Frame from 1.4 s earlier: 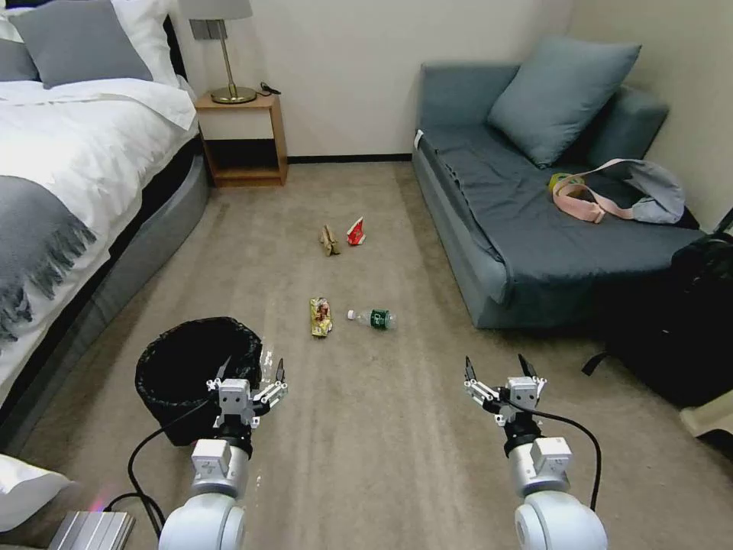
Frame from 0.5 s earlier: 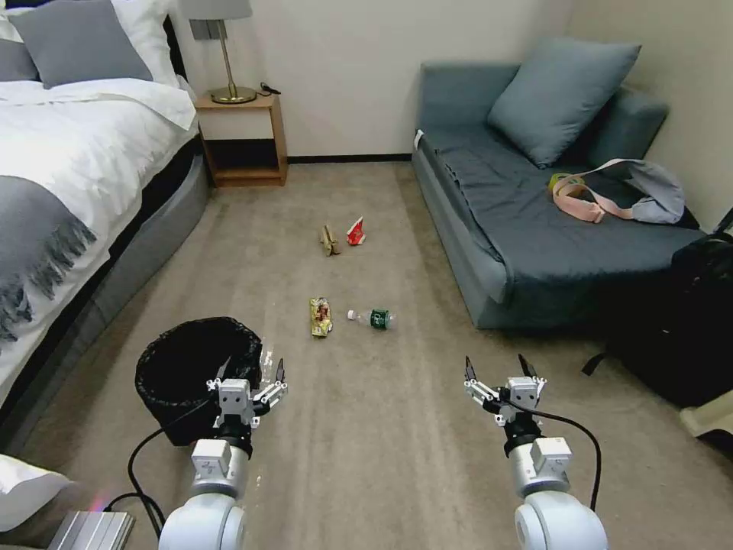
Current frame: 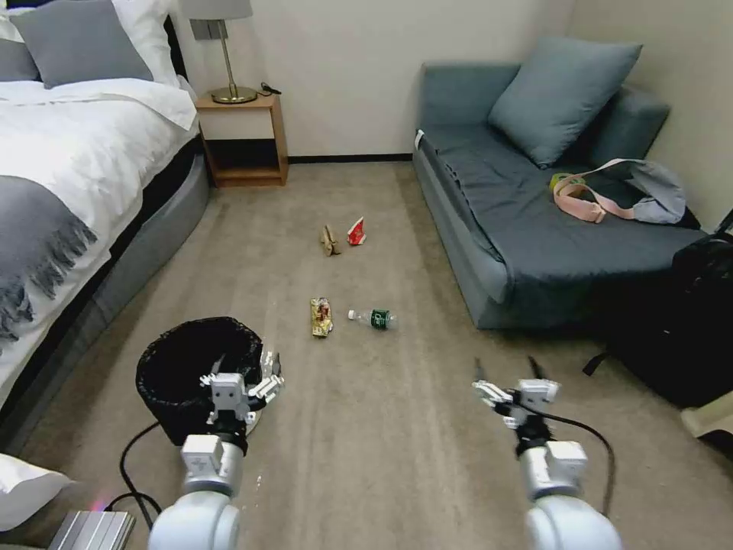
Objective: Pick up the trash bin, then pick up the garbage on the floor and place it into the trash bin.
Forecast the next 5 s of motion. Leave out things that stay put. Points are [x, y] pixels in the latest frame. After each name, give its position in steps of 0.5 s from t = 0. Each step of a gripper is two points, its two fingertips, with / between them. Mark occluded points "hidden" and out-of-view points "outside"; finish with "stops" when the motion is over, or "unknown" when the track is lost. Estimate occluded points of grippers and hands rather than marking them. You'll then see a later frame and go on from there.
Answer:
trash bin with black liner: [200, 382] [200, 382] [200, 382] [200, 382] [200, 382] [200, 382] [200, 382] [203, 384] [206, 382] [207, 374] [204, 365]
robot's left gripper: [227, 360]/[279, 360] [211, 344]/[270, 341] [167, 339]/[227, 334] [114, 339]/[175, 330] [83, 360]/[140, 345] [104, 365]/[154, 349] [128, 393]/[169, 378] [147, 393]/[163, 387] [155, 392]/[156, 391] [155, 374]/[156, 374] [156, 359]/[156, 359]
robot's right gripper: [530, 362]/[477, 363] [655, 396]/[585, 384] [691, 404]/[614, 389] [648, 353]/[579, 354] [640, 354]/[572, 356] [630, 350]/[565, 355] [634, 352]/[568, 357] [637, 352]/[570, 356] [637, 353]/[570, 356] [618, 347]/[553, 356] [597, 350]/[537, 362]

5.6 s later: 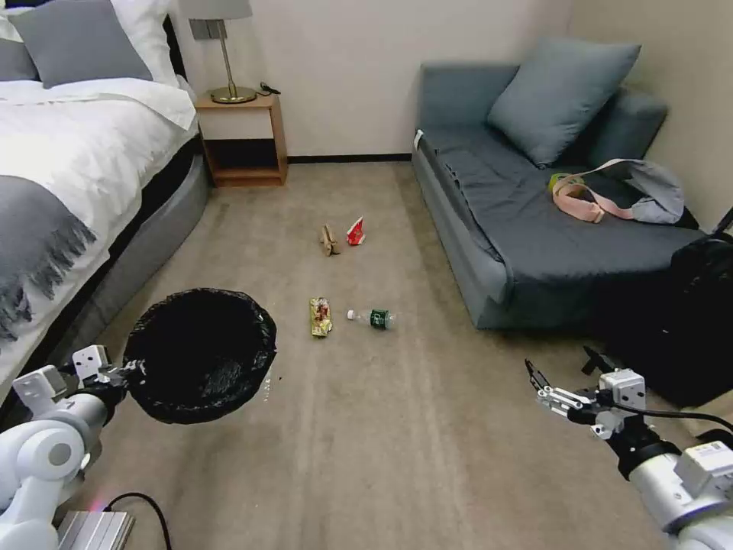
trash bin with black liner: [200, 355] [196, 353] [195, 349] [190, 349] [184, 346] [184, 345] [185, 346] [189, 347] [178, 348] [164, 347] [148, 347]
clear plastic bottle with green label: [373, 319] [373, 322] [373, 339] [376, 368] [378, 402] [380, 437] [380, 453] stops
gold snack wrapper: [321, 317] [320, 320] [317, 337] [316, 365] [312, 399] [308, 432] [306, 447] stops
robot's left gripper: [145, 359]/[146, 359] [139, 356]/[140, 355] [138, 352]/[139, 352] [133, 354]/[134, 353] [129, 353]/[130, 353] [128, 351]/[129, 351] [138, 349]/[139, 348] [134, 349]/[135, 349] [123, 350]/[124, 349] [102, 348]/[103, 348] [89, 353]/[90, 352]
robot's right gripper: [589, 352]/[529, 365] [583, 352]/[525, 366] [584, 352]/[525, 365] [582, 353]/[523, 366] [580, 353]/[521, 367] [574, 352]/[516, 367] [569, 342]/[512, 358] [498, 316]/[455, 344] [429, 362]/[401, 397] [383, 389]/[362, 425] [390, 415]/[372, 451]

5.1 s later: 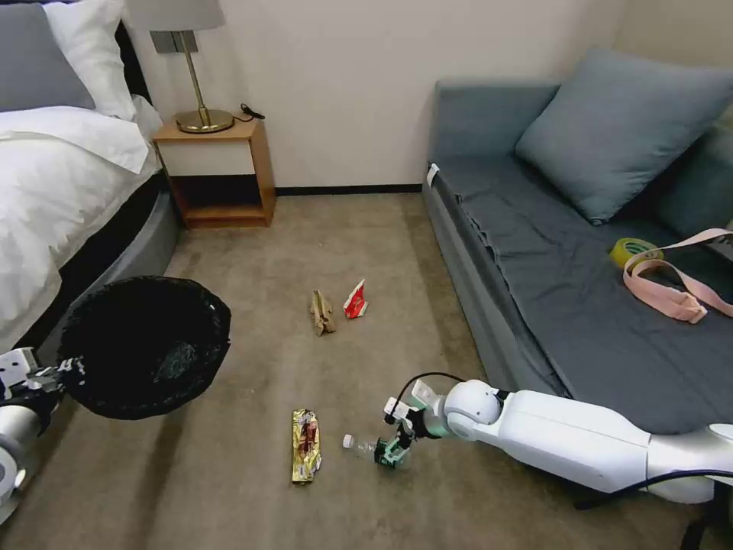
trash bin with black liner: [144, 347] [140, 348] [137, 351] [141, 352] [153, 354] [172, 357] [193, 361] [199, 361] [199, 359] [192, 359] [181, 358]
clear plastic bottle with green label: [380, 451] [380, 451] [380, 451] [379, 449] [377, 394] [312, 276] [186, 294] [149, 330] [187, 332] [212, 379] [203, 378]
robot's left gripper: [82, 353]/[83, 353] [79, 355]/[80, 354] [77, 358]/[78, 357] [82, 358]/[83, 358] [94, 359]/[95, 359] [118, 361]/[119, 361] [142, 361]/[143, 361] [145, 365]/[146, 365] [144, 361]/[145, 361] [139, 361]/[140, 361] [116, 359]/[117, 358]
robot's right gripper: [396, 419]/[379, 455] [394, 434]/[377, 471] [399, 440]/[385, 471] [394, 450]/[388, 462] [389, 405]/[386, 410] [316, 286]/[310, 291] [147, 309]/[139, 318] [175, 338]/[168, 346] [210, 338]/[191, 363] [223, 308]/[187, 357] [429, 243]/[385, 273]

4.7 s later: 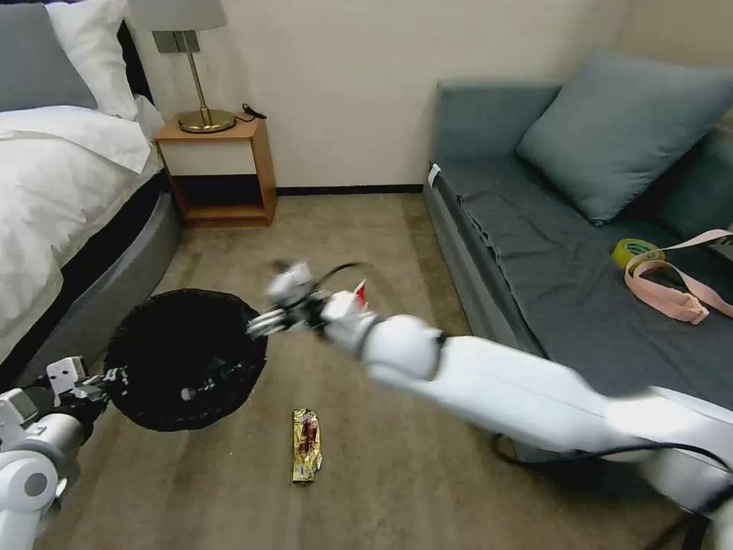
trash bin with black liner: [186, 360] [178, 357] [175, 354] [166, 354] [151, 356] [142, 357] [132, 358] [121, 359] [118, 363] [124, 366] [129, 369]
clear plastic bottle with green label: [212, 379] [197, 377] [195, 374] [187, 374] [175, 377] [168, 377] [158, 378] [148, 379] [144, 380] [149, 382] [153, 382]
gold snack wrapper: [306, 446] [306, 446] [306, 446] [306, 446] [306, 446] [305, 454] [301, 476] [299, 493] stops
robot's left gripper: [126, 362]/[127, 362] [119, 358]/[120, 357] [122, 357]/[123, 356] [110, 356]/[111, 356] [87, 361]/[88, 361] [83, 361]/[84, 360] [63, 363]/[64, 362] [59, 363]/[60, 363] [50, 365]/[51, 365] [61, 365]/[62, 365] [67, 365]/[68, 364]
robot's right gripper: [298, 253]/[262, 297] [491, 261]/[441, 288] [571, 306]/[508, 320] [564, 320]/[499, 337] [556, 319]/[493, 337] [554, 322]/[491, 339] [549, 323]/[487, 341] [530, 315]/[473, 338] [446, 318]/[405, 350] [376, 354]/[342, 382] [366, 405]/[335, 432]

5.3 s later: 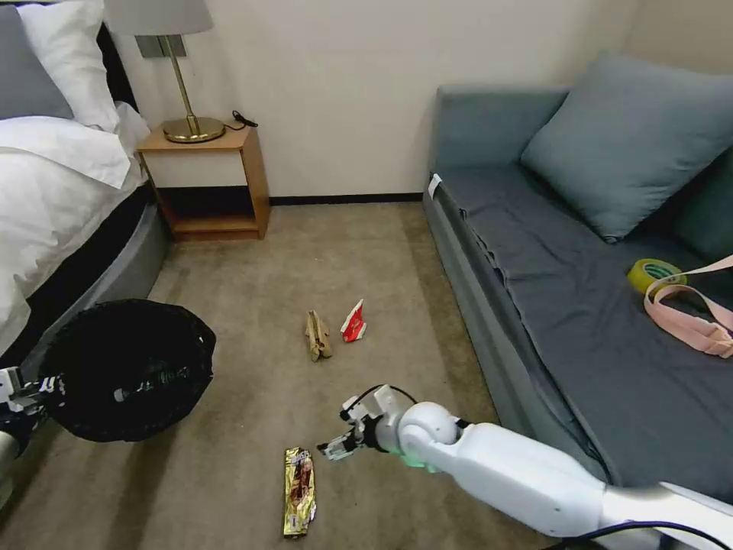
trash bin with black liner: [126, 370] [128, 369] [125, 370] [127, 374] [130, 376] [134, 377] [132, 377] [132, 377] [136, 377] [142, 377] [155, 377]
clear plastic bottle with green label: [150, 382] [152, 382] [149, 383] [151, 386] [153, 388] [157, 388] [155, 388] [155, 388] [159, 389] [165, 389] [176, 388]
gold snack wrapper: [299, 493] [299, 493] [299, 493] [299, 493] [299, 493] [299, 493] [298, 493] [290, 497] [305, 413] [304, 324] [228, 243]
robot's left gripper: [65, 366]/[66, 366] [67, 365]/[68, 365] [63, 368]/[64, 367] [66, 372]/[67, 371] [69, 375]/[70, 374] [73, 374]/[74, 374] [71, 375]/[72, 375] [71, 375]/[72, 375] [74, 376]/[75, 376] [82, 375]/[84, 375] [97, 373]/[98, 373]
robot's right gripper: [354, 422]/[323, 447] [315, 442]/[280, 465] [321, 455]/[287, 477] [322, 464]/[288, 486] [322, 471]/[288, 494] [318, 471]/[285, 495] [314, 472]/[292, 489] [305, 479]/[301, 482] [311, 451]/[311, 451] [328, 317]/[328, 317] [242, 215]/[242, 216]

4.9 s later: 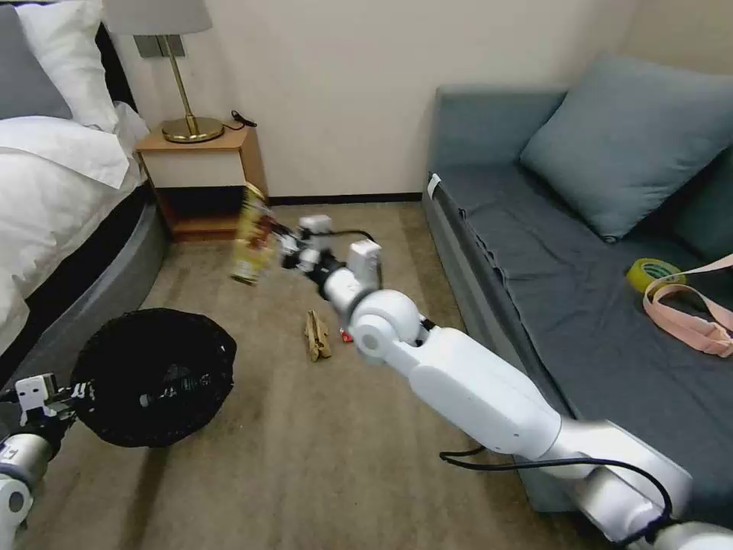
trash bin with black liner: [153, 377] [160, 377] [161, 374] [162, 372] [159, 367] [156, 362] [158, 362] [157, 360] [155, 360] [153, 360] [147, 363]
clear plastic bottle with green label: [174, 388] [182, 387] [184, 385] [185, 383] [181, 379] [177, 374] [178, 375] [177, 373] [176, 372] [174, 372] [168, 377]
gold snack wrapper: [253, 234] [126, 281] [156, 340] [171, 376] [171, 385] [168, 380] [168, 381] [168, 379] [167, 378] [166, 378] [159, 384]
robot's left gripper: [95, 373]/[96, 373] [103, 372]/[104, 372] [102, 370]/[104, 370] [105, 367]/[106, 367] [100, 365]/[101, 364] [95, 351]/[96, 351] [103, 353]/[104, 352] [101, 352]/[102, 352] [95, 354]/[96, 354] [94, 354]/[95, 354] [86, 358]/[88, 358]
robot's right gripper: [274, 229]/[274, 229] [148, 270]/[147, 270] [171, 337]/[171, 338] [195, 339]/[176, 359] [319, 218]/[277, 253] [460, 228]/[408, 252] [560, 286]/[497, 301] [565, 305]/[501, 320] [556, 302]/[494, 318] stops

